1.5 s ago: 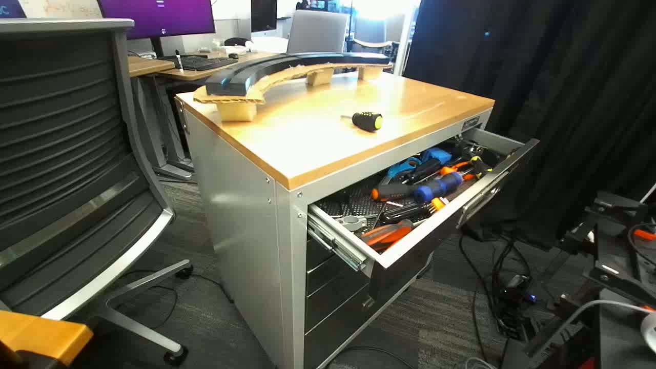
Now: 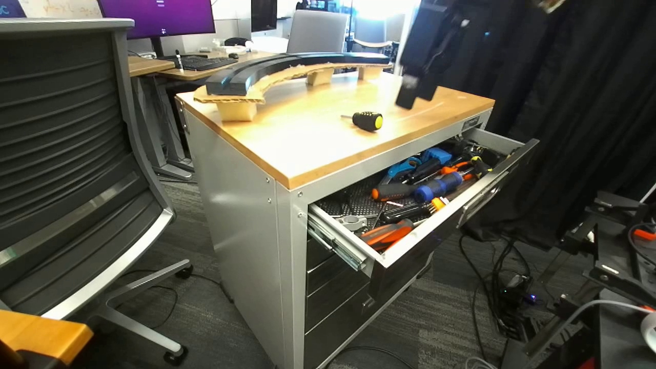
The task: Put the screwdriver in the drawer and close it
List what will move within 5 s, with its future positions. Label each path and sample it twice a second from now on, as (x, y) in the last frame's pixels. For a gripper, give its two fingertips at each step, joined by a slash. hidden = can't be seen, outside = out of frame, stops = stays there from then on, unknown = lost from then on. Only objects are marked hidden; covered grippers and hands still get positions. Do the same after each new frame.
stubby black and yellow screwdriver: (365, 121) (359, 119) (354, 117) (354, 117) (358, 119) (378, 146) (398, 182) (387, 213) (387, 213) (387, 213) (379, 208)
gripper: (420, 100)/(401, 108) (368, 113)/(342, 126) (352, 96)/(324, 109) (353, 114)/(335, 125) (355, 115)/(345, 121) (382, 139)/(375, 145) (394, 147)/(384, 158) (447, 159)/(434, 184) (535, 183)/(524, 216) (512, 253)/(504, 272) (443, 245)/(443, 245)

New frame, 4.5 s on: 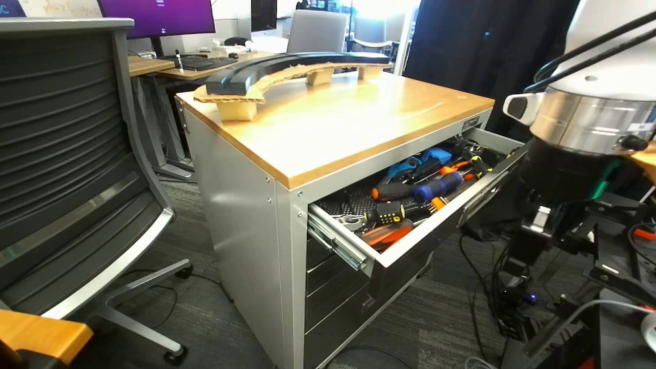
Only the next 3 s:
stubby black and yellow screwdriver: (387, 213) (379, 208) (370, 203) (355, 194) hidden hidden hidden
black-fronted metal tool drawer: (425, 201) (418, 198) (411, 195) (399, 190) (390, 186) stops
gripper: (517, 252)/(510, 273) (447, 246)/(446, 247) (400, 250)/(398, 253) (354, 262)/(351, 264) (335, 247)/(332, 249) (335, 229)/(333, 230) (392, 224)/(379, 239)

